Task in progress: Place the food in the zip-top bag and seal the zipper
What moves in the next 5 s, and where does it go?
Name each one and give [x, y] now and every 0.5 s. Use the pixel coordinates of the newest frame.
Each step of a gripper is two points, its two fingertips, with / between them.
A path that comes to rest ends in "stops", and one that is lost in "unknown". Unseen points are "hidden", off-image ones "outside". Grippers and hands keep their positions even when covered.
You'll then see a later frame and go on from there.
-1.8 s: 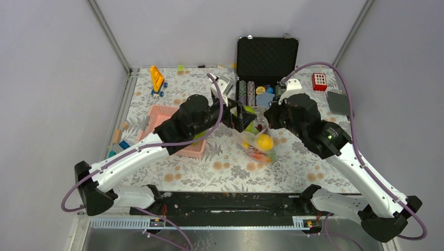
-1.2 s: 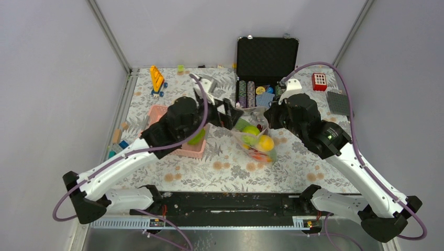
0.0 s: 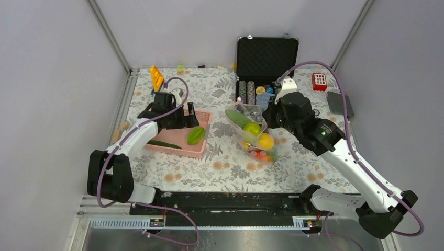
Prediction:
green starfruit: [196, 135] [196, 135] [195, 136] [195, 130] [201, 107] [242, 110] [247, 119] [252, 126] [258, 127] stops
dark green cucumber: [164, 144] [164, 144] [164, 144] [164, 144] [164, 144] [164, 144] hidden hidden [164, 144] [166, 143] [172, 139]
pale green gourd: [239, 119] [240, 117] [240, 119] [240, 121] [241, 122] [244, 126] [243, 127] stops
robot's left gripper: [182, 126]/[199, 124] [184, 138]/[201, 137] [192, 136]/[201, 136] [190, 132]/[198, 132] [196, 104]/[204, 104] [245, 110]/[249, 117] [255, 121]/[259, 130] [247, 114]/[257, 132] [177, 111]/[197, 104] [151, 139]/[166, 125] [156, 139]/[169, 125]

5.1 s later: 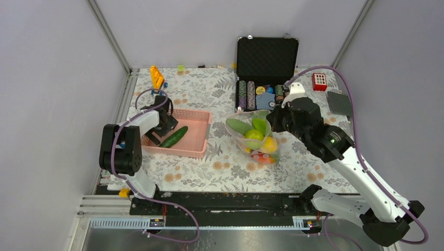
robot's left gripper: [160, 142]/[172, 129] [167, 135]/[179, 122] [169, 138]/[179, 126] [174, 132]/[189, 124] [176, 139]/[193, 136] [176, 136]/[194, 132] [184, 147]/[201, 143] [179, 133]/[196, 128] [164, 123]/[182, 118] [171, 130]/[188, 129] [176, 135]/[193, 137]

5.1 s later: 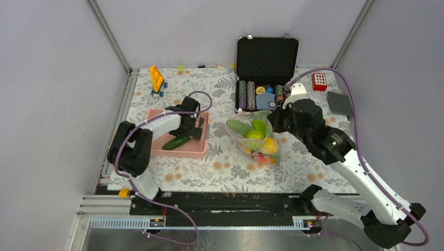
clear zip-top bag: [253, 137] [253, 137] [254, 138] [255, 138] [256, 138] [256, 138] [256, 139] [257, 139] [261, 140] stops
round green apple: [255, 138] [255, 138] [255, 139] [256, 139] [257, 139] [258, 139] [258, 141] [256, 142] [256, 143] [257, 146] [258, 147]
dark green cucumber: [178, 141] [179, 141] [179, 142] [180, 142] [180, 141] [181, 130] [196, 108] [226, 101] [243, 111] [255, 124] [256, 131]
pale green gourd: [241, 128] [241, 128] [242, 128] [243, 129] [243, 128] [244, 128] [244, 130] [244, 132] [248, 134] hidden hidden
robot's left gripper: [178, 135]/[196, 139] [176, 132]/[195, 131] [178, 147]/[193, 134] [180, 150]/[187, 132] [179, 147]/[181, 136] [178, 137]/[181, 130] [189, 105]/[194, 100] [226, 104]/[233, 102] [241, 114]/[250, 111] [249, 123]/[266, 120] [241, 122]/[264, 125]

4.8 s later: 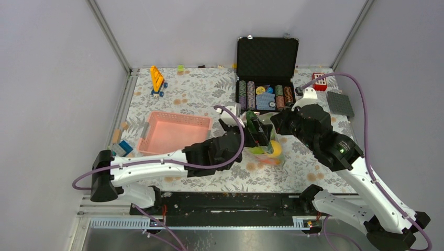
clear zip-top bag: [264, 140] [262, 140] [260, 139] [257, 138] [246, 131] [234, 122] [233, 124] stops
round green apple: [257, 147] [258, 147] [259, 148] [258, 146] [254, 144] hidden hidden hidden [238, 126] stops
green starfruit: [264, 132] [263, 132] [262, 132] [259, 130] [248, 121] [233, 114] [234, 124] [236, 130] stops
dark green cucumber: [256, 129] [254, 135] [253, 141] [249, 141] [241, 131] [236, 123] [237, 121] [240, 117] [243, 113] [242, 112] [239, 113]
pale green gourd: hidden hidden hidden [248, 134] [243, 129] hidden hidden hidden [228, 116] [227, 116] [225, 120]
yellow lemon: [273, 149] [274, 149] [275, 148] [272, 147] [258, 142] [243, 134] [244, 133] stops
robot's left gripper: [248, 124]/[271, 124] [218, 116]/[241, 121] [216, 128]/[231, 132] [234, 134]/[240, 136] [224, 123]/[226, 123] [218, 114]/[221, 114] [217, 113]/[220, 113] [217, 113]/[221, 113] [216, 113]/[220, 113] [215, 112]/[218, 112] [207, 111]/[226, 110]
robot's right gripper: [272, 117]/[272, 117] [273, 117]/[273, 117] [272, 117]/[272, 117] [271, 118]/[271, 118] [263, 113]/[263, 113] [252, 111]/[261, 107] [237, 120]/[243, 108] [234, 109]/[239, 105] [235, 111]/[244, 102] [251, 109]/[266, 102] [254, 111]/[254, 111]

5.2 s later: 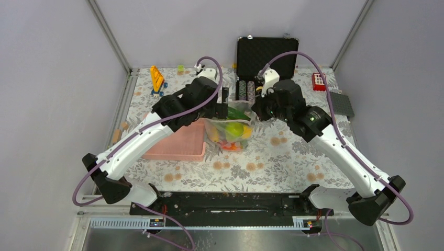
clear zip-top bag: [230, 127] [236, 125] [244, 120] [247, 116] [246, 114] [247, 114] [245, 121] [243, 125] [240, 126] [237, 128] [237, 128]
round green apple: [235, 130] [244, 130] [254, 123] [257, 118] [256, 118] [255, 118] [257, 121] [255, 127] [253, 129] stops
green starfruit: [234, 130] [241, 130] [245, 129] [246, 127] [244, 127] [244, 127] [244, 129] [243, 130] [242, 132] stops
dark green cucumber: [237, 114] [237, 115] [244, 112] [246, 110] [245, 110] [245, 110] [244, 115] [238, 120] [237, 121] [233, 122] [232, 122]
pale green gourd: [223, 124] [226, 125] [234, 120] [237, 117] [236, 116] [237, 116] [235, 126] [231, 133] [229, 134] [226, 137] [225, 137]
yellow lemon: [245, 131] [253, 127] [256, 115] [257, 108] [255, 108] [255, 108] [255, 113] [251, 118] [250, 119] [247, 121] [246, 121]
robot's left gripper: [202, 107]/[225, 109] [194, 106]/[216, 113] [192, 104]/[209, 112] [216, 113]/[222, 130] [227, 113]/[233, 132] [234, 118]/[237, 129] [234, 122]/[234, 122] [228, 120]/[228, 120] [226, 120]/[226, 120] [224, 122]/[224, 122] [223, 122]/[223, 123]
robot's right gripper: [253, 107]/[253, 107] [254, 102]/[254, 102] [254, 97]/[254, 97] [250, 88]/[250, 88] [249, 89]/[249, 89] [249, 89]/[249, 89] [253, 89]/[253, 89] [255, 94]/[263, 90] [249, 119]/[257, 100] [240, 119]/[244, 109] [243, 117]/[248, 108]

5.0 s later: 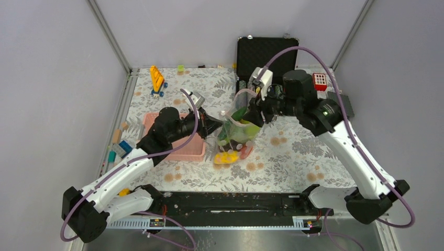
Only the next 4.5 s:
clear zip-top bag: [237, 128] [236, 129] [234, 130] [234, 131] [234, 132] [234, 132] [234, 132] [233, 136] [231, 137] [230, 139]
round green apple: [251, 130] [250, 130] [248, 131] [246, 132] [245, 133] [245, 133] [243, 132] [240, 134] [237, 139] [235, 141]
dark green cucumber: [232, 122] [232, 123] [231, 124] [230, 125] [230, 125] [230, 126] [228, 128] [226, 132] [225, 135] [223, 136]
pale green gourd: [225, 137] [225, 137] [223, 139] [223, 139] [223, 140] [223, 140] [223, 141] [223, 144] [222, 146] [220, 148]
robot's left gripper: [223, 122]/[223, 122] [222, 123]/[222, 123] [219, 121]/[226, 129] [220, 119]/[227, 133] [220, 116]/[226, 130] [224, 116]/[227, 128] [223, 123]/[224, 125] [221, 127]/[222, 129] [221, 131]/[221, 132] [221, 133]/[221, 135]
robot's right gripper: [242, 117]/[248, 108] [233, 126]/[237, 117] [234, 123]/[234, 123] [232, 126]/[233, 126] [232, 128]/[233, 128] [233, 128]/[233, 128] [234, 122]/[235, 122] [234, 123]/[235, 116] [237, 132]/[235, 110] [226, 135]/[220, 113]

